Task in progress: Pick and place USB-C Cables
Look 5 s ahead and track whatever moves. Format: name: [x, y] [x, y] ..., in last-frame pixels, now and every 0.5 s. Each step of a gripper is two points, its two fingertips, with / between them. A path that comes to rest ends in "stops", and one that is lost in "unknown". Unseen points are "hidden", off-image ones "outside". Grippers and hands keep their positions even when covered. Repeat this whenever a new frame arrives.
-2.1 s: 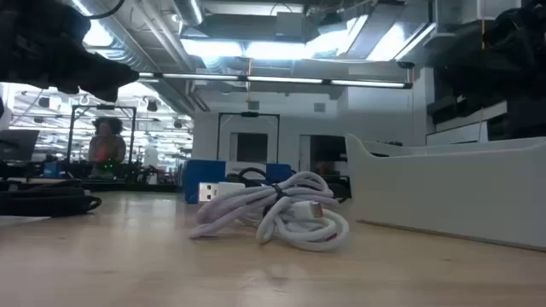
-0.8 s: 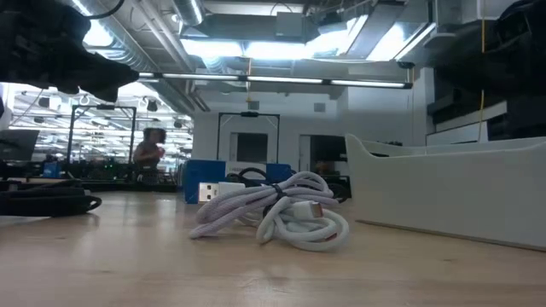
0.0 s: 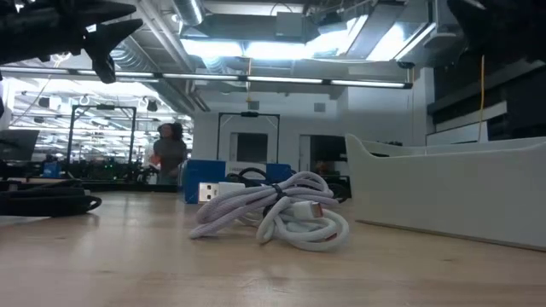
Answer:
robot's left gripper: [143, 21]/[138, 10] [147, 33]/[145, 25] [149, 30]/[146, 20] [161, 6]/outside [225, 63]/[227, 57] [163, 87]/[164, 77] [74, 91]/[77, 81] outside/[3, 181] outside/[1, 230] outside [38, 183]/[38, 183]
robot's right gripper: outside/[455, 5] [449, 1]/[439, 16] outside [369, 38]/[370, 48] [378, 65]/[381, 71] [384, 77]/[387, 82] [385, 78]/[388, 84] stops

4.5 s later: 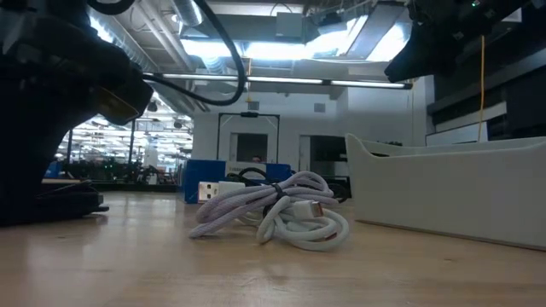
thick black cable bundle: [44, 204] [47, 203] [49, 202] [51, 201] [54, 201] [67, 194] [111, 177] [249, 160] [387, 143] [469, 133] hidden
robot's left gripper: outside [38, 183]/[38, 183] [77, 147]/[77, 147] [76, 146]/[77, 146] [35, 189]/[49, 194] [48, 224]/[66, 223] [184, 157]/[187, 155] [370, 62]/[371, 60] [486, 67]/[488, 65] [477, 88]/[485, 85] [355, 47]/[363, 35]
robot's right gripper: [387, 81]/[390, 87] [387, 81]/[390, 87] [387, 81]/[390, 87] [389, 84]/[392, 90] [391, 88]/[394, 93] [392, 88]/[395, 93] [392, 88]/[395, 94] [372, 35]/[376, 41] [391, 15]/[397, 20] [399, 17]/[406, 22] [401, 29]/[408, 33]

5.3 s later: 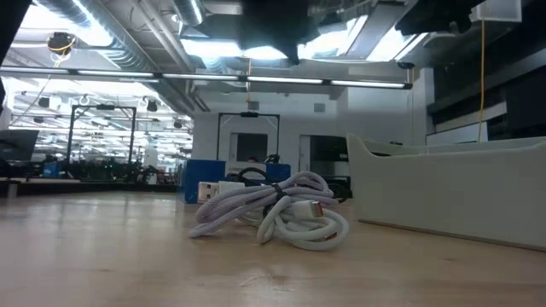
lavender braided cable bundle: [263, 202] [263, 202] [263, 202] [263, 202] [263, 202] [263, 202] [257, 201] [249, 186] [233, 121] [253, 86] [345, 76]
white cable bundle: [295, 223] [295, 223] [295, 223] [295, 223] [295, 223] [295, 223] [285, 221] [276, 220] [267, 220] [262, 220] [262, 220]
robot's left gripper: [299, 63]/[307, 39] [314, 133]/[330, 121] [296, 153]/[313, 143] [263, 174]/[280, 168] [265, 171]/[283, 164] [289, 169]/[309, 160] [284, 197]/[304, 193] [290, 201]/[299, 200] [284, 146]/[285, 146] [263, 83]/[263, 83] [392, 63]/[392, 63]
robot's right gripper: [399, 35]/[404, 39] [396, 42]/[401, 46] [397, 46]/[401, 50] [397, 47]/[401, 51] [397, 48]/[402, 52] [397, 48]/[401, 52] [398, 48]/[402, 52] [399, 50]/[403, 54] [399, 51]/[403, 54] [400, 52]/[404, 56] [408, 50]/[414, 52]

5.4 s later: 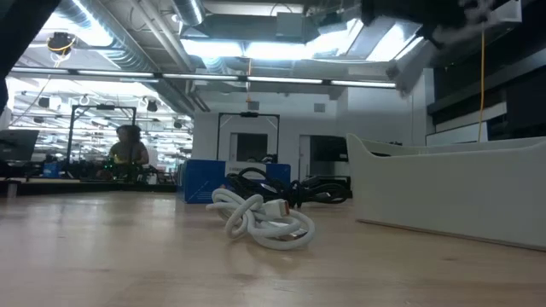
lavender braided cable bundle: [442, 41] [473, 89] hidden hidden hidden hidden hidden hidden hidden hidden hidden
robot's left gripper: [465, 22]/[465, 22] [491, 74]/[492, 74] [479, 81]/[488, 77] [374, 77]/[377, 78] [233, 85]/[229, 85] [186, 98]/[181, 97] [205, 138]/[202, 135] [192, 162]/[192, 160] [202, 156]/[202, 152] [206, 153]/[206, 149] [202, 151]/[201, 147]
robot's right gripper: [420, 42]/[427, 45] [420, 46]/[426, 50] [422, 49]/[428, 53] [422, 53]/[428, 58] [394, 56]/[402, 61] [391, 125]/[397, 129] [400, 158]/[405, 160] [409, 195]/[412, 195] [416, 215]/[417, 212] [411, 211]/[416, 209] [382, 183]/[389, 184]

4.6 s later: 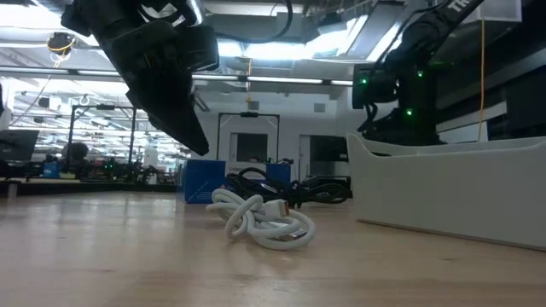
thin black cable bundle: hidden hidden hidden hidden hidden [369, 72] [432, 50] [446, 74] hidden hidden hidden
robot's left gripper: [207, 152]/[206, 149] [201, 150]/[200, 147] [196, 148]/[194, 144] [196, 148]/[194, 144] [196, 148]/[194, 144] [199, 148]/[198, 144] [200, 147]/[199, 144] [203, 145]/[202, 141] [203, 145]/[202, 141] [218, 131]/[219, 125] [258, 85]/[258, 75]
robot's right gripper: [406, 208]/[413, 207] [376, 178]/[383, 178] [408, 199]/[413, 196] [398, 203]/[398, 203] [380, 165]/[381, 165] [376, 91]/[376, 91] [434, 60]/[434, 60] [463, 55]/[463, 57] [463, 55]/[462, 57] [405, 46]/[406, 46] [387, 52]/[389, 51]

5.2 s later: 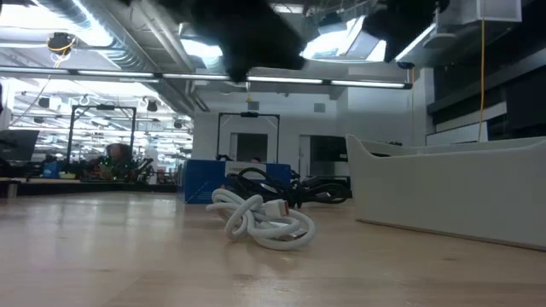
white cable bundle: [262, 220] [262, 220] [262, 220] [262, 220] [266, 217] [272, 212] [273, 209] [260, 210] hidden [473, 44] hidden
robot's left gripper: [302, 63]/[302, 53] [287, 116]/[284, 110] [271, 144]/[266, 139] [269, 145]/[257, 143] [273, 153]/[262, 152] [244, 182]/[228, 183] [249, 226]/[234, 230] [245, 188]/[243, 188] [414, 17]/[414, 17] [459, 83]/[459, 83] [436, 100]/[439, 103]
robot's right gripper: [389, 68]/[392, 67] [411, 85]/[413, 83] [428, 88]/[429, 87] [464, 43]/[465, 44] [483, 49]/[484, 52] [469, 19]/[467, 25] [470, 22]/[468, 27] [474, 27]/[472, 32] [478, 32]/[475, 37] [483, 37]/[480, 42] [486, 40]/[484, 45]

